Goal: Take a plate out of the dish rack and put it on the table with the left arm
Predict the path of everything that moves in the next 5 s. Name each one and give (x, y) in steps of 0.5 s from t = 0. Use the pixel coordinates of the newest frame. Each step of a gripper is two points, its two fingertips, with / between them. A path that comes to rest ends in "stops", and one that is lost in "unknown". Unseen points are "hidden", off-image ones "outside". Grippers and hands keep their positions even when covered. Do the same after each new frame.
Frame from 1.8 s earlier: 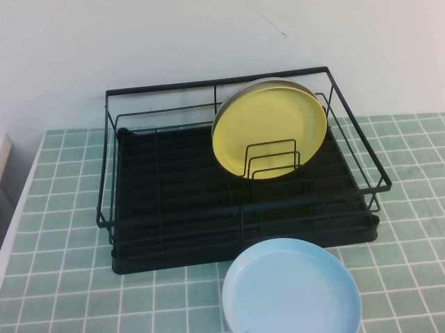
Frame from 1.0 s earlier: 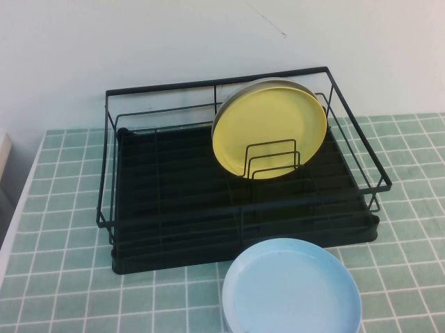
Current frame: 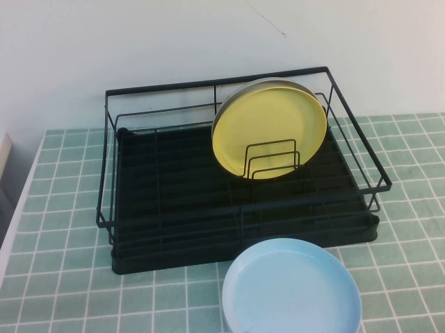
yellow plate: (269, 133) (269, 133) (269, 133) (269, 133) (269, 133) (269, 133) (269, 133) (269, 133) (269, 133) (269, 133) (286, 101)
robot's left gripper: outside outside outside outside outside (107, 110)/(107, 110) (154, 86)/(154, 86) (162, 60)/(162, 60) (212, 86)/(229, 98) (224, 111)/(246, 126) (241, 115)/(245, 117)

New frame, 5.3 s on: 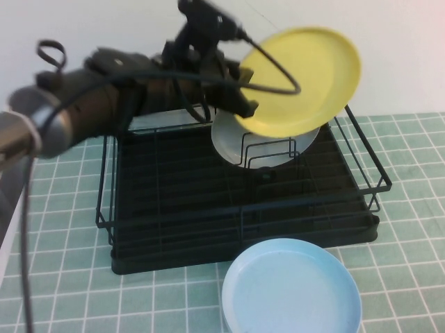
yellow plate: (296, 82) (323, 116) (291, 252) (288, 271) (286, 288) (292, 293) stops
robot's left gripper: (247, 74)/(251, 76) (244, 102)/(248, 104) (225, 260)/(229, 259) (229, 295)/(233, 294) (224, 290)/(245, 281) (199, 230)/(208, 231) (162, 235)/(162, 235) (166, 247)/(166, 248) (120, 280)/(120, 280) outside (15, 332)/(15, 332)

